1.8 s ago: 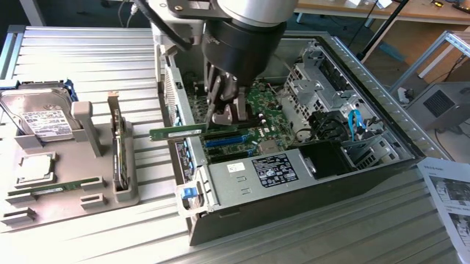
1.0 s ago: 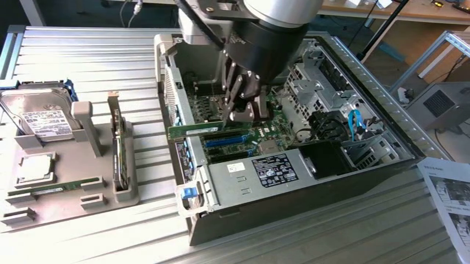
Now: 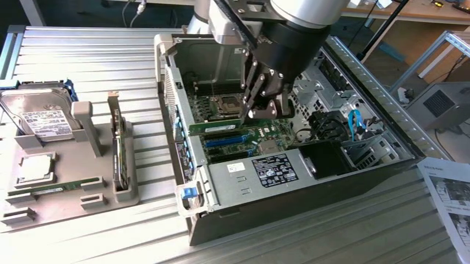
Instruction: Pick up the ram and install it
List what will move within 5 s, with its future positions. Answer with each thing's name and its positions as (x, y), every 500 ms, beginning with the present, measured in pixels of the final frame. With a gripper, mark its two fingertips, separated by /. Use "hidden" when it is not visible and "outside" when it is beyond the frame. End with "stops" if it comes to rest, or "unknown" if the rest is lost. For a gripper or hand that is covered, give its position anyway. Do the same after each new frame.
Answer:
green RAM stick: (226, 125) (235, 124) (244, 123) (252, 122) (257, 121) (261, 121) (266, 120) (271, 120) (271, 118) (270, 116) (270, 114)
gripper: (247, 120)/(248, 121) (255, 119)/(255, 120) (262, 118)/(262, 119) (270, 117)/(270, 117) (276, 116)/(276, 117) (281, 115)/(282, 116) (287, 114)/(287, 115) (289, 114)/(290, 115) (289, 114)/(290, 115) (288, 112)/(289, 113) (287, 109)/(287, 110)

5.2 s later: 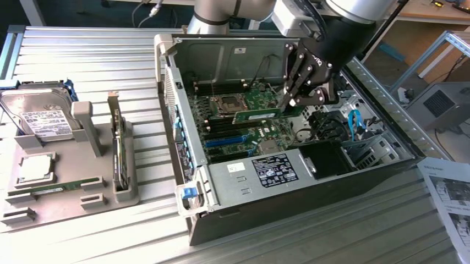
green RAM stick: (269, 114) (267, 110) (265, 105) (264, 101) (261, 97) (259, 92) (256, 88) (254, 84) (253, 82) (252, 79) (251, 77)
gripper: (286, 108)/(286, 109) (284, 105)/(284, 106) (282, 101)/(282, 102) (279, 97)/(279, 97) (276, 92)/(276, 93) (273, 88)/(274, 89) (271, 84)/(271, 85) (268, 80)/(269, 80) (266, 75)/(266, 76) stops

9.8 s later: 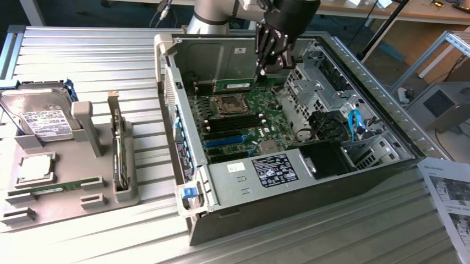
gripper: (258, 78)/(259, 79) (257, 82)/(258, 82) (257, 84)/(257, 84) (256, 85)/(256, 86) (256, 85)/(256, 86) (256, 85)/(256, 86) (256, 86)/(256, 86) (255, 87)/(256, 88) (255, 87)/(256, 88) (256, 86)/(256, 86) (257, 84)/(257, 84)

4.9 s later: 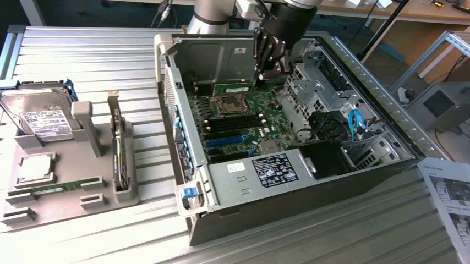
green RAM stick: (244, 87) (244, 87) (244, 88) (243, 89) (243, 90) (242, 94) (241, 97) (240, 100) (240, 102) (239, 105) (240, 107)
gripper: (257, 84)/(257, 84) (257, 83)/(257, 84) (257, 83)/(257, 84) (257, 84)/(257, 84) (256, 86)/(256, 87) (255, 89)/(255, 90) (254, 94)/(254, 94) (253, 97)/(253, 97) (252, 100)/(253, 101) (252, 102)/(252, 103) (252, 104)/(252, 105)

